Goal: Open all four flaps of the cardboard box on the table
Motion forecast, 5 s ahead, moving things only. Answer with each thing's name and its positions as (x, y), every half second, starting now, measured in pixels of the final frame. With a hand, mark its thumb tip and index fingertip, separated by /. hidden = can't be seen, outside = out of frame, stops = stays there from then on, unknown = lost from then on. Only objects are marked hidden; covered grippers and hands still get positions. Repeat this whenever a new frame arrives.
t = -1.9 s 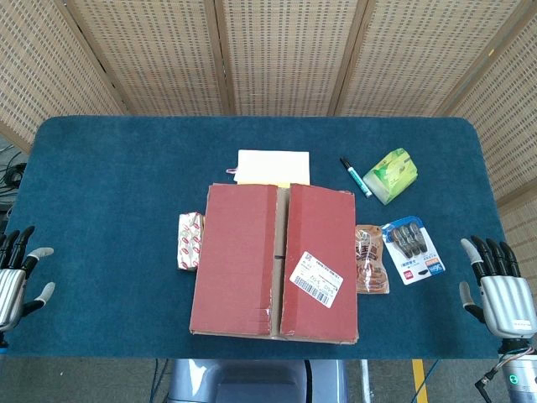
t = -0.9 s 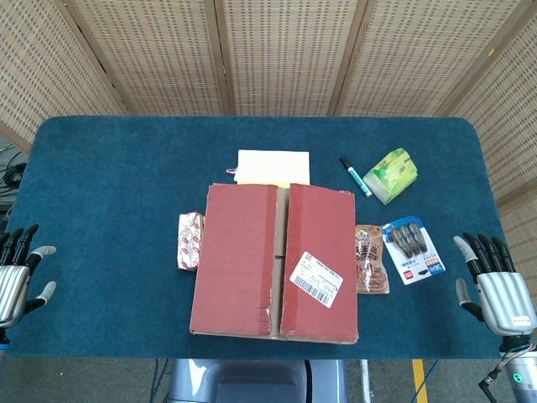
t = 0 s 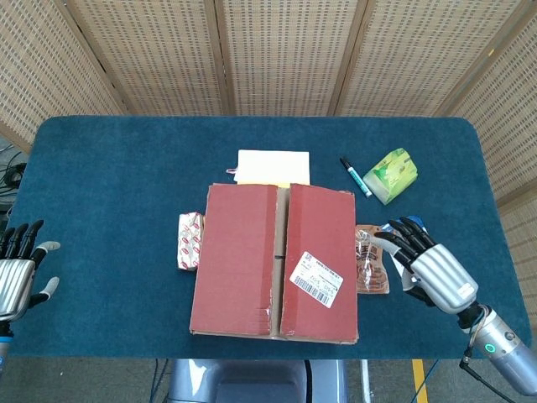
red and brown cardboard box: (277, 264) (277, 264) (277, 264) (277, 264) (277, 264) (277, 264) (278, 263) (280, 264) (295, 264) (312, 265) (296, 266)
left hand: (57, 278)/(60, 244) (56, 280)/(58, 247) (56, 282)/(58, 249) (53, 284)/(54, 251) (52, 284)/(54, 251) (55, 283)/(56, 250) (61, 280)/(63, 247) (65, 278)/(69, 245) (69, 277)/(73, 244) (71, 276)/(75, 244) (76, 272)/(82, 240)
right hand: (404, 270)/(371, 239) (352, 283)/(309, 261) (322, 288)/(275, 269) (299, 282)/(261, 267) (294, 280)/(260, 266) (303, 274)/(268, 260) (329, 263)/(294, 243) (374, 246)/(334, 219) (404, 229)/(370, 200) (442, 219)/(406, 185) (458, 220)/(430, 180)

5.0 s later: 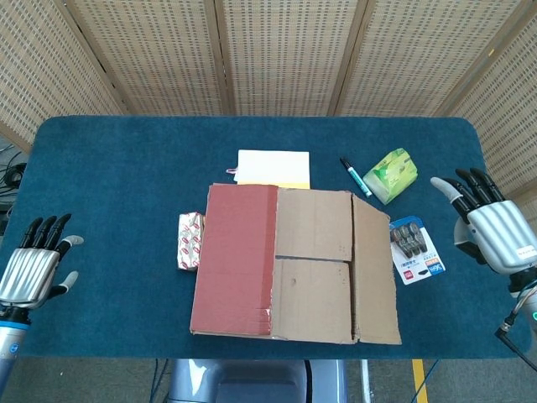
left hand: (76, 272)/(82, 240) (106, 265)/(121, 234) (163, 258)/(189, 233) (217, 260)/(250, 241) (259, 275)/(290, 253) (285, 291)/(307, 261) (287, 270)/(307, 267) (278, 269)/(295, 272) (267, 264)/(281, 269) (241, 257)/(259, 258) (202, 247)/(223, 246)
right hand: (459, 220)/(431, 180) (469, 230)/(455, 189) (474, 244)/(465, 202) (473, 253)/(466, 213) (478, 258)/(472, 218) (484, 260)/(479, 218) (487, 260)/(482, 219) (487, 260)/(483, 219) (486, 258)/(481, 216) (481, 254)/(476, 213) (474, 251)/(469, 210)

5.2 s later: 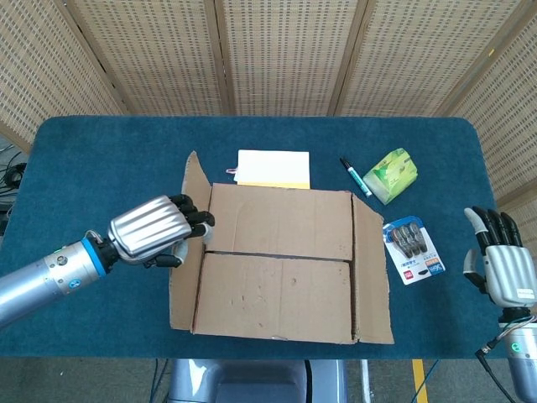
red and brown cardboard box: (282, 263) (253, 261) (268, 265) (271, 265) (271, 265) (271, 265) (271, 265) (271, 265) (271, 265) (271, 262) (272, 252)
left hand: (185, 243)/(206, 242) (133, 238)/(156, 236) (137, 231)/(163, 222) (181, 248)/(200, 204) (202, 253)/(222, 203) (212, 254)/(228, 206) (225, 255)/(240, 207) (228, 248)/(243, 195) (227, 219)/(240, 164) (230, 186)/(241, 132) (239, 161)/(251, 109)
right hand: (471, 250)/(466, 210) (465, 248)/(457, 208) (464, 251)/(457, 211) (467, 251)/(461, 211) (462, 253)/(454, 212) (460, 254)/(451, 215) (459, 257)/(449, 217) (464, 257)/(455, 217) (466, 257)/(457, 216) (468, 257)/(460, 216) (473, 258)/(465, 217)

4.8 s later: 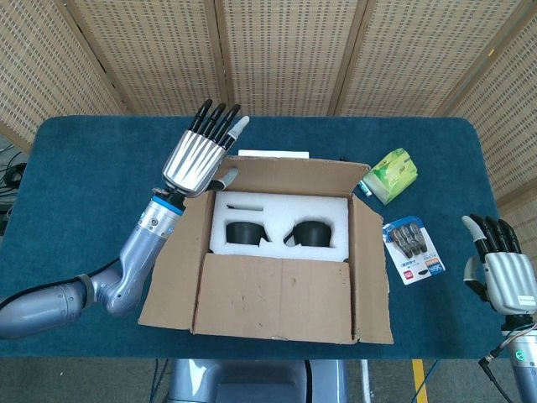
left hand: (236, 170)/(248, 118) (243, 149)/(255, 97) (245, 155)/(256, 105) (246, 184)/(255, 140) (227, 209)/(232, 187) (222, 234)/(226, 218) (221, 255)/(224, 243) (225, 268)/(227, 254) (229, 269)/(230, 256) (232, 268)/(237, 258) (232, 269)/(246, 265)

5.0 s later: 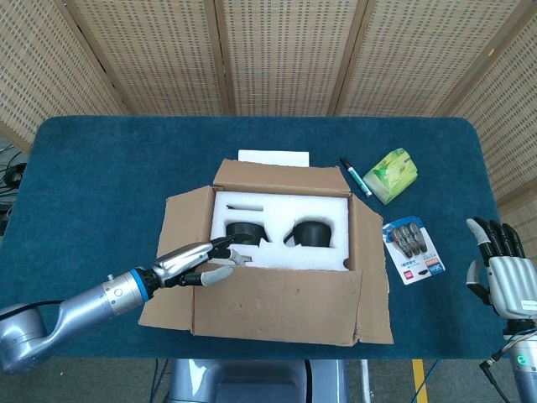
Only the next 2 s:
red and brown cardboard box: (271, 258) (271, 259) (271, 259) (271, 275) (271, 281)
left hand: (232, 269)/(246, 265) (227, 268)/(254, 280) (219, 290)/(256, 314) (208, 331)/(251, 353) (196, 333)/(244, 347)

